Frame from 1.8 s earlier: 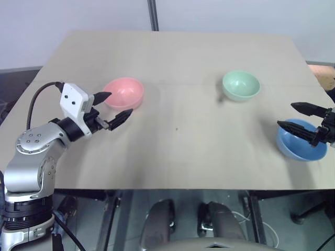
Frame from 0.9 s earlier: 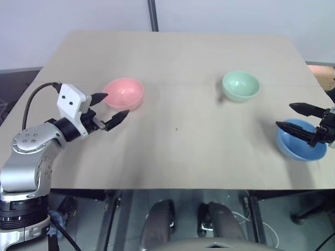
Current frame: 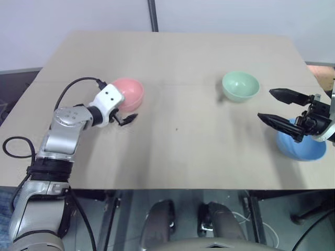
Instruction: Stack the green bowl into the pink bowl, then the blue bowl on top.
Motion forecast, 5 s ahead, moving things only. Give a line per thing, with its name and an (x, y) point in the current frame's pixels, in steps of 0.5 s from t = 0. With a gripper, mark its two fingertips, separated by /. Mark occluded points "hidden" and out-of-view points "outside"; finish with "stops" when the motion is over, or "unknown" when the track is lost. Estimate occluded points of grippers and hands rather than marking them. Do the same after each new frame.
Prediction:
pink bowl: (124, 94) (124, 94) (143, 92) (172, 111) (190, 125) stops
green bowl: (241, 86) (241, 86) (241, 86) (241, 86) (241, 86) (241, 86) (241, 86) (241, 86) (238, 86) (219, 76) (192, 103)
left gripper: (119, 99)/(138, 114) (127, 100)/(142, 113) (150, 101)/(157, 107) (174, 124)/(175, 131) (191, 136)/(187, 146) (167, 113)/(168, 126) (131, 99)/(138, 111) (121, 99)/(130, 110) (121, 102)/(130, 114) (124, 105)/(132, 117) (129, 106)/(136, 119)
right gripper: (269, 91)/(257, 114) (270, 93)/(258, 115) (271, 92)/(259, 115) (270, 92)/(257, 115) (268, 93)/(255, 115) (267, 93)/(255, 115) (254, 84)/(242, 105) (236, 84)/(225, 103) (228, 90)/(222, 102) (214, 87)/(209, 95) (187, 111)/(186, 121)

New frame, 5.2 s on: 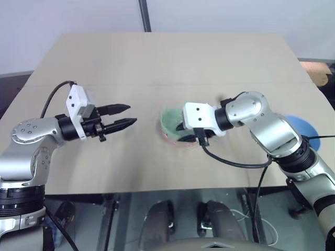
blue bowl: (301, 140) (301, 140) (301, 140) (306, 141) (310, 140) (316, 138) (319, 138) (307, 135) (231, 117) (187, 116) (188, 118)
left gripper: (131, 107)/(138, 119) (138, 109)/(143, 121) (162, 108)/(164, 122) (175, 112)/(174, 127) (175, 111)/(174, 126) (173, 112)/(173, 126) (172, 112)/(171, 126) (170, 112)/(169, 126) (161, 111)/(161, 125) (151, 111)/(152, 125) (147, 112)/(150, 125)
right gripper: (175, 129)/(177, 140) (194, 110)/(193, 129) (263, 109)/(252, 123) (280, 135)/(266, 148) (282, 125)/(268, 138) (289, 137)/(280, 150) (295, 132)/(287, 142) (284, 134)/(279, 143) (222, 126)/(216, 135) (175, 120)/(172, 134) (184, 107)/(180, 129)

